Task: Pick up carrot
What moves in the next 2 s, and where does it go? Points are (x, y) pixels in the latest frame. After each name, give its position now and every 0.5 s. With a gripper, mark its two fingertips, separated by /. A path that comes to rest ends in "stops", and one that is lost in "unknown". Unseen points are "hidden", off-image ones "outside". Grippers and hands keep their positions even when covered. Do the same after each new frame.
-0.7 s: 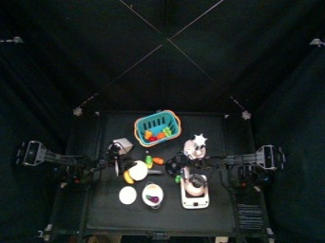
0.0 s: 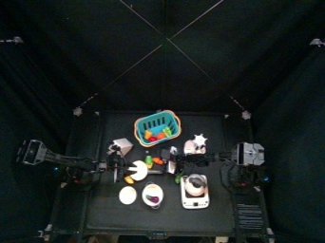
robot's right gripper: (158, 167)/(160, 156) (158, 167)/(160, 158) (158, 165)/(160, 157) (158, 171)/(159, 162) (159, 172)/(159, 163)

